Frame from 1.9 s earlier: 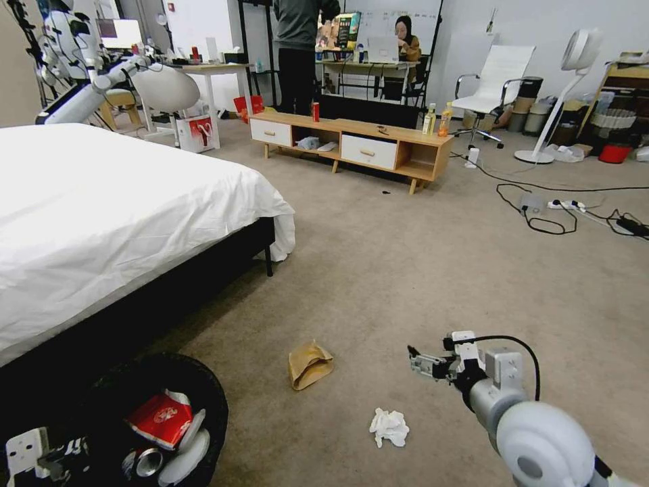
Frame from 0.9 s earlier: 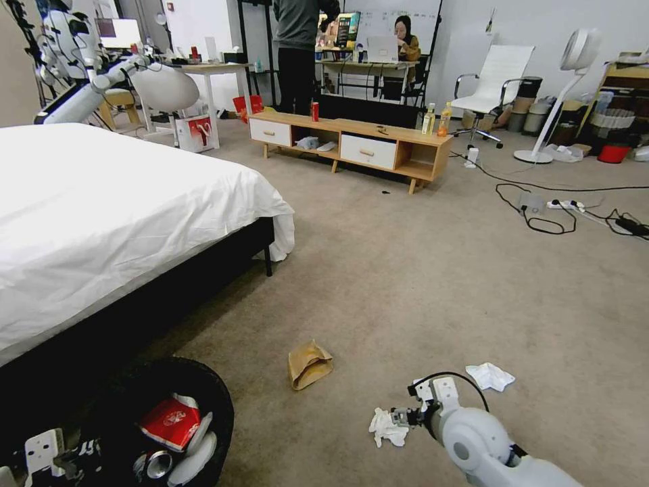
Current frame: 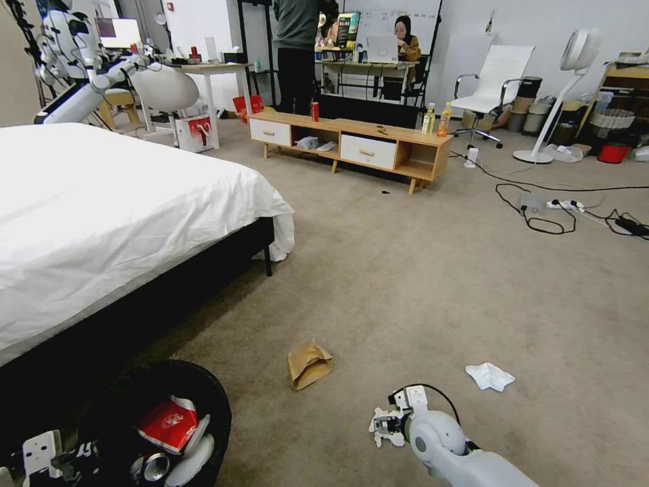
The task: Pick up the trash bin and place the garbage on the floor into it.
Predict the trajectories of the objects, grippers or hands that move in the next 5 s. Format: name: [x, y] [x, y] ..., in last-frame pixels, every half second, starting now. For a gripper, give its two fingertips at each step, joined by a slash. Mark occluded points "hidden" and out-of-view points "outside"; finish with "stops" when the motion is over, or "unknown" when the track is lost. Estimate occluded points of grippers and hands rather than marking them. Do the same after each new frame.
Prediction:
black trash bin: [155, 429] [154, 431] [154, 432] [154, 432] [157, 431] [166, 425] [182, 414] [197, 402] [207, 394] stops
crumpled white tissue: [388, 427] [388, 427] [388, 427] [388, 427] [393, 425] [376, 406] [319, 362] [261, 319] [208, 310] [192, 350] [214, 373]
robot's left gripper: [95, 436]/[97, 435] [94, 439]/[96, 439] [95, 440]/[96, 439] [93, 441]/[95, 440] [97, 439]/[99, 438] [106, 431]/[108, 430] [131, 410]/[132, 410] [146, 395]/[147, 394] [154, 387]/[155, 386] stops
robot's right gripper: [411, 417]/[376, 422] [397, 421]/[363, 424] [407, 423]/[373, 426] [392, 425]/[373, 427] [388, 430]/[387, 430] [396, 408]/[396, 408] [374, 346]/[374, 346] [300, 281]/[300, 281] [203, 331]/[202, 331] [191, 366]/[191, 366] [222, 384]/[220, 385]

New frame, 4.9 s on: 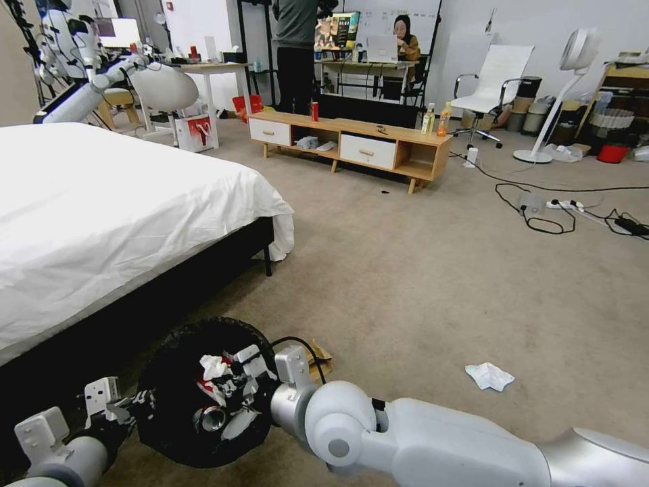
black trash bin: [208, 393] [207, 394] [206, 396] [205, 398] [200, 402] [195, 406] [186, 411] [181, 415] [186, 417] stops
crumpled white tissue: [214, 368] [212, 390] [210, 411] [208, 429] [205, 432] [202, 436] [194, 443] [190, 451] [197, 454] stops
brown paper bag: [309, 365] [309, 365] [309, 365] [309, 365] [309, 365] [309, 365] [309, 365] [310, 365] [312, 365] [323, 365] [339, 365]
robot's left gripper: [156, 385]/[158, 384] [156, 387]/[157, 387] [154, 389]/[155, 388] [154, 391]/[156, 390] [156, 393]/[157, 392] [145, 397]/[147, 397] [123, 410]/[124, 409] [119, 421]/[121, 420] [129, 424]/[131, 423] stops
robot's right gripper: [217, 383]/[217, 383] [232, 373]/[210, 386] [245, 357]/[198, 383] [246, 364]/[200, 389] [252, 329]/[206, 348] [323, 219]/[279, 225] [465, 165]/[416, 166] [518, 217]/[459, 223] [528, 269]/[465, 273] [518, 274]/[458, 277] [517, 275]/[456, 279]

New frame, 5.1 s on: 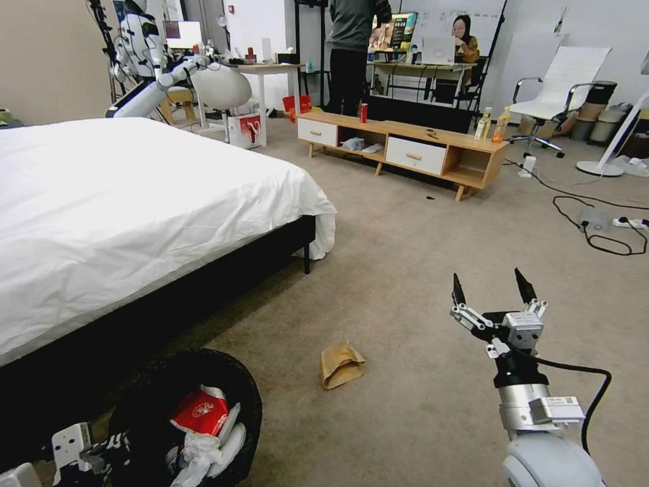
brown paper bag: [342, 365] [343, 367] [346, 387] [348, 405] stops
robot's right gripper: [517, 275]/[456, 279] [516, 276]/[456, 281] [516, 277]/[456, 282] [487, 287]/[431, 295] [461, 298]/[408, 307] [428, 312]/[383, 316] [374, 331]/[335, 338] [356, 366]/[319, 374] [360, 387]/[324, 392] [361, 390]/[326, 392] [345, 398]/[311, 397]

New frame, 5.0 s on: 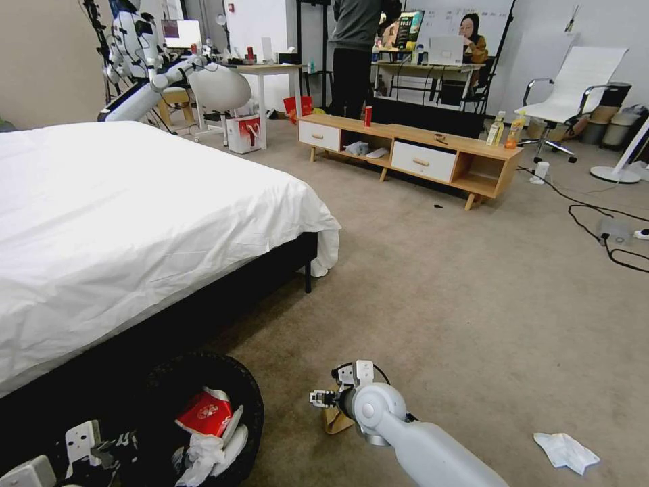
brown paper bag: [347, 406] [347, 406] [347, 406] [347, 406] [347, 406] [345, 405] [339, 399] [333, 396] [328, 391] stops
robot's right gripper: [345, 398]/[311, 397] [357, 406]/[323, 402] [350, 397]/[318, 389] [360, 407]/[328, 397] [358, 404]/[327, 393] [364, 411]/[334, 400] [353, 408]/[324, 397] [344, 402]/[319, 393] [332, 396]/[322, 393] [324, 396]/[324, 396] [339, 388]/[336, 387]

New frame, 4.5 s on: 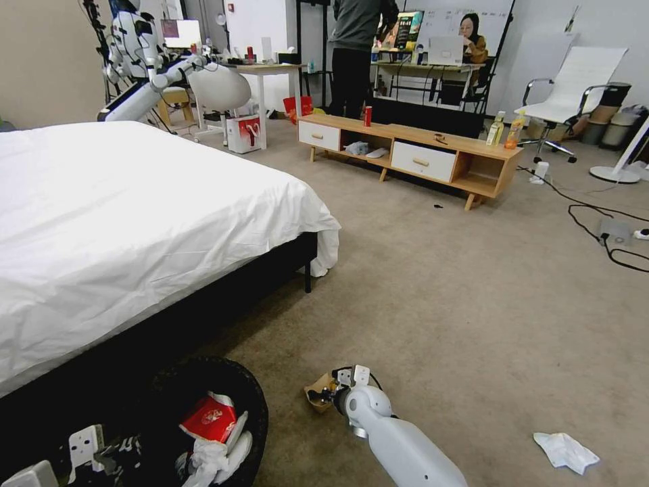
robot's right gripper: [324, 396]/[324, 396] [339, 388]/[336, 387] [354, 373]/[335, 367] [385, 399]/[354, 383] [377, 405]/[346, 389] [373, 407]/[343, 391] [364, 408]/[335, 392] [357, 407]/[328, 392] [346, 401]/[318, 386] [342, 404]/[318, 391] [333, 400]/[324, 395]

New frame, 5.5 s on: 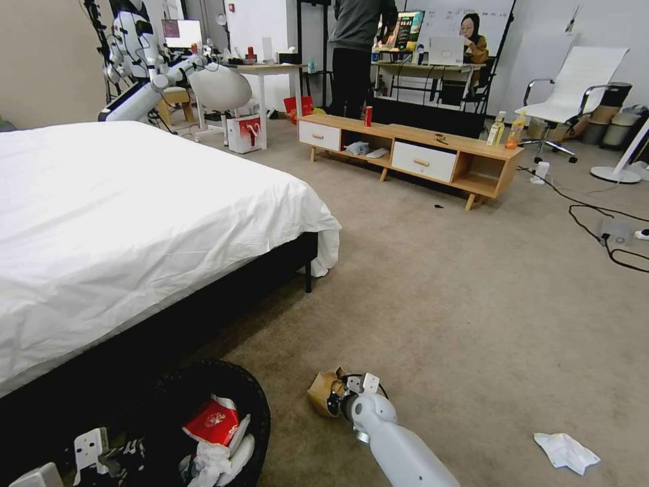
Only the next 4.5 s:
black trash bin: [199, 428] [203, 426] [209, 410] [208, 405] stops
crumpled white tissue: [209, 467] [213, 465] [221, 439] [218, 435] stops
brown paper bag: [330, 393] [348, 380] [362, 335] [288, 286] [215, 328] [196, 370] [207, 388] [209, 393] [211, 398] [212, 403]
robot's left gripper: [144, 434]/[145, 433] [148, 429]/[150, 429] [156, 409]/[158, 409] [155, 402]/[156, 401] [158, 397]/[159, 396] [157, 391]/[159, 390] [159, 391]/[160, 391] [160, 393]/[162, 392] stops
robot's right gripper: [332, 400]/[332, 400] [352, 386]/[352, 386] [365, 337]/[365, 337] [321, 292]/[321, 292] [235, 322]/[235, 322] [212, 379]/[212, 379] [226, 397]/[226, 397] [243, 396]/[228, 403] [257, 382]/[220, 401] [273, 316]/[228, 331]

